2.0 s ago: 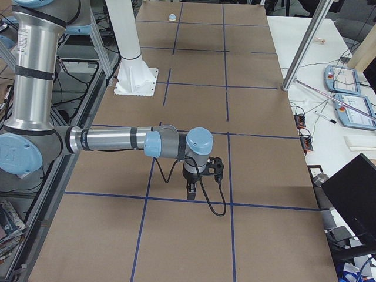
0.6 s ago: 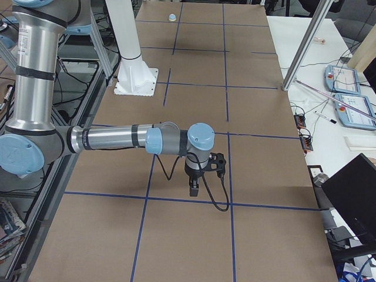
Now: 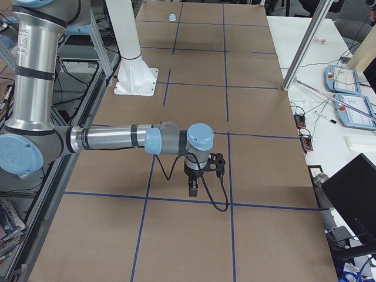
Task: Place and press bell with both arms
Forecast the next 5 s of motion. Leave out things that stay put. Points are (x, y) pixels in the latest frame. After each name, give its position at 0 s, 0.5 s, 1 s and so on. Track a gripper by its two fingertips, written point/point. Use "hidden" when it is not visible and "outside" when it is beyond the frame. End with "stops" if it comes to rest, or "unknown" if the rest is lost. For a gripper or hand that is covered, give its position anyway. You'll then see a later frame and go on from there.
right gripper: outside (191, 10)/(192, 8) (182, 15)/(182, 13) (178, 16)/(179, 14) (175, 17)/(176, 15) (172, 18)/(173, 15) stops

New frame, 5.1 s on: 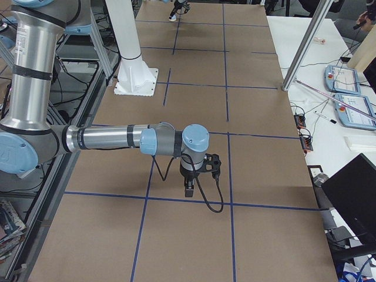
small bell with cream base: (172, 18) (181, 15) (189, 12) (198, 10) (208, 20) (217, 29) (219, 46) (219, 64) (218, 80) (217, 81) (216, 82)
left gripper: (189, 197)/(189, 194) (189, 193)/(189, 190) (189, 190)/(190, 187) (189, 187)/(190, 184) (190, 186)/(191, 183) stops
right gripper: (170, 19)/(172, 16) (179, 16)/(180, 14) (187, 14)/(188, 11) (195, 12)/(196, 10) (205, 22)/(206, 19) (215, 31)/(216, 28) (217, 48)/(218, 45) (217, 66)/(218, 63) (217, 83)/(218, 79) (215, 84)/(216, 81) (214, 85)/(215, 82)

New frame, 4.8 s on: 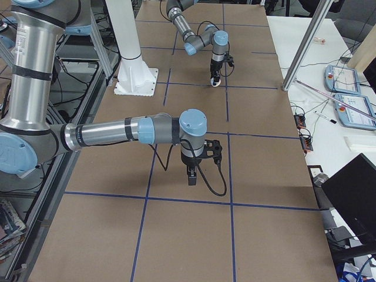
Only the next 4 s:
small bell with cream base: (216, 82) (216, 82) (216, 82) (216, 82) (214, 84) (206, 91) (207, 89) stops

